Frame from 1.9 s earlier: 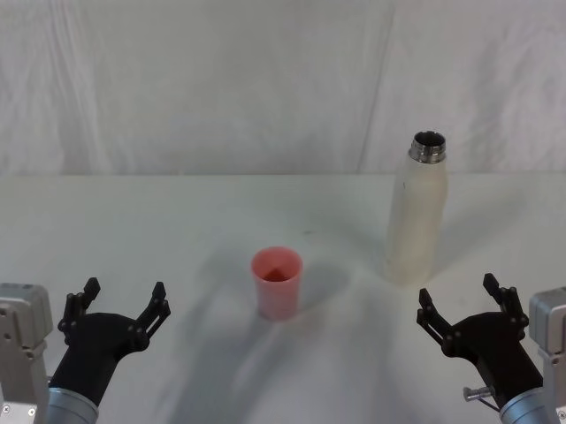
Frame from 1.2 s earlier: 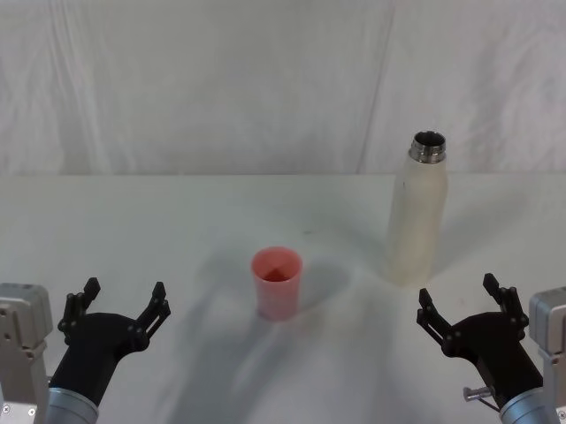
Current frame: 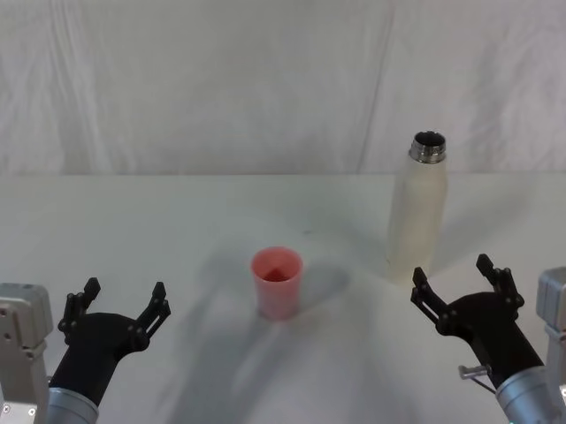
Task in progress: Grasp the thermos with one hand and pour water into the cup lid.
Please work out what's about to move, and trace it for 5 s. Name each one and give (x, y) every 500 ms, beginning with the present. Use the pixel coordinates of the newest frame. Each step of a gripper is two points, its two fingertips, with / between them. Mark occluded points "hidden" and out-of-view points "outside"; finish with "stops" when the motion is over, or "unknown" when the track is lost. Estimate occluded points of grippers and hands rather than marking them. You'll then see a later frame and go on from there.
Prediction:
robot's right gripper: (418, 258)/(480, 248) (408, 234)/(467, 220) (396, 212)/(453, 196) (403, 191)/(459, 180) (403, 179)/(459, 170) (396, 172)/(451, 165) (396, 175)/(451, 169) (394, 180)/(449, 174) stops

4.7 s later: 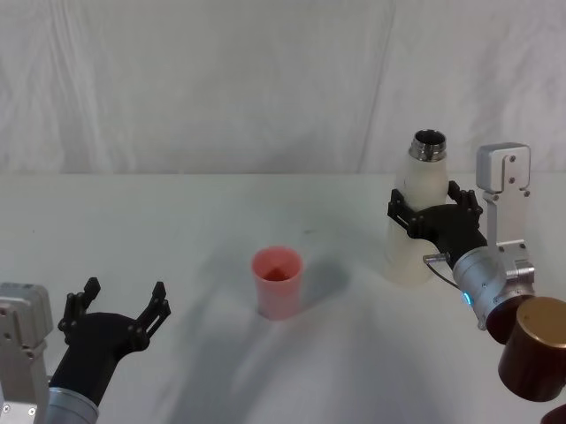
cream thermos bottle: (417, 212) (418, 212) (418, 211) (418, 211) (418, 211) (422, 202) (425, 185) (411, 183) (382, 198) (373, 199) (371, 202)
robot's right gripper: (395, 182)/(449, 176) (394, 182)/(447, 178) (395, 182)/(445, 178) (395, 182)/(445, 178) (395, 182)/(445, 178) (395, 175)/(446, 170) (399, 162)/(452, 144) (375, 175)/(424, 142) (345, 197)/(385, 154) (334, 204)/(368, 159) (337, 208)/(367, 163)

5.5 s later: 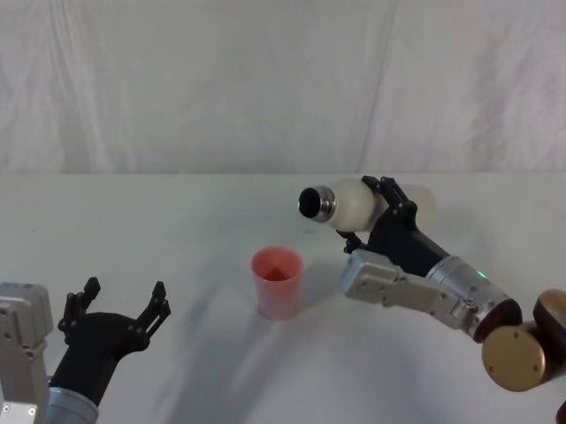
cream thermos bottle: (371, 207) (368, 207) (360, 212) (359, 207) (357, 203) (356, 199) (356, 197) (356, 195) stops
robot's right gripper: (335, 217)/(361, 172) (334, 221)/(355, 175) (327, 227)/(345, 181) (329, 221)/(345, 177) (327, 217)/(341, 173) (324, 217)/(335, 173) (323, 217)/(333, 174) (325, 215)/(334, 173) (327, 213)/(336, 170) stops

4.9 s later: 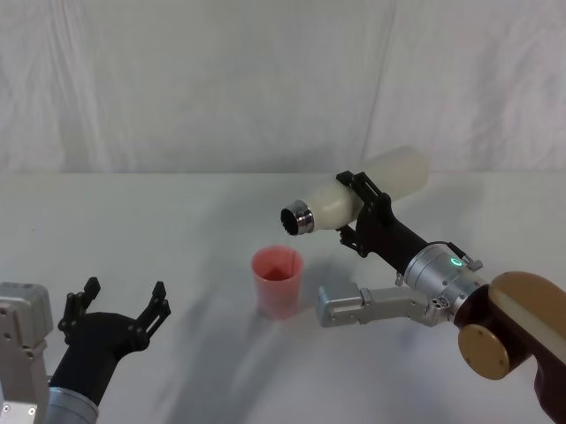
cream thermos bottle: (358, 192) (359, 192) (360, 191) (361, 191) (362, 192) (361, 192) (361, 191) (362, 193) (359, 202) (377, 202) (395, 197)
robot's right gripper: (327, 211)/(335, 169) (328, 212)/(336, 169) (328, 211)/(336, 169) (329, 212)/(337, 169) (330, 212)/(338, 170) (330, 213)/(337, 171) (330, 212)/(337, 170) (330, 213)/(339, 170) (324, 223)/(338, 177) (343, 214)/(367, 167) (361, 197)/(400, 154)

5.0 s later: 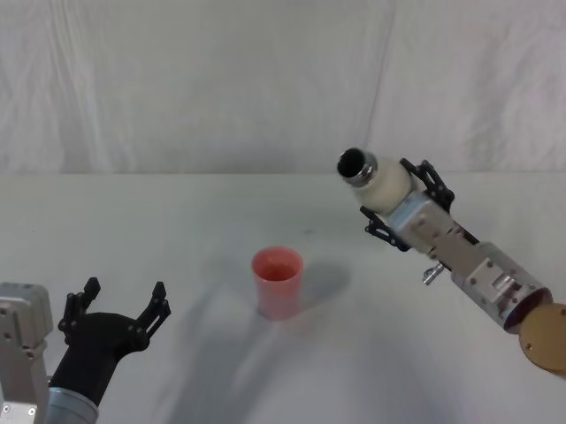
cream thermos bottle: (395, 197) (421, 192) (427, 194) (421, 198) (413, 201) (408, 205) (405, 206) (403, 210) stops
robot's right gripper: (361, 197)/(400, 154) (389, 183)/(437, 153) (399, 175)/(449, 158) (394, 174)/(444, 162) (387, 175)/(437, 165) (383, 178)/(432, 169) (379, 180)/(428, 171) (377, 184)/(426, 174) stops

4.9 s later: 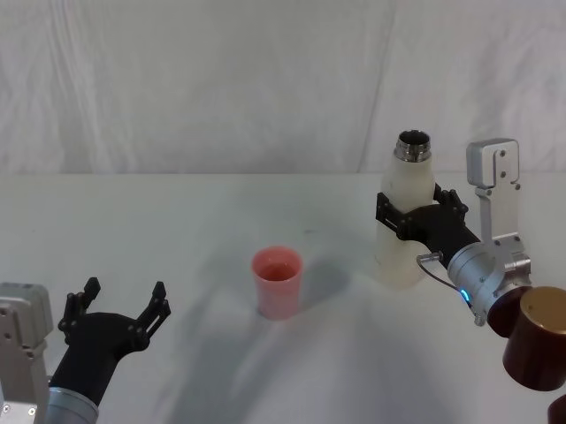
robot's right gripper: (380, 186)/(429, 178) (380, 186)/(429, 178) (379, 186)/(430, 178) (379, 186)/(430, 177) (378, 190)/(429, 181) (383, 194)/(434, 185) (384, 202)/(435, 193) (396, 210)/(448, 200) (416, 217)/(472, 208) (424, 208)/(484, 201) (405, 231)/(462, 220)

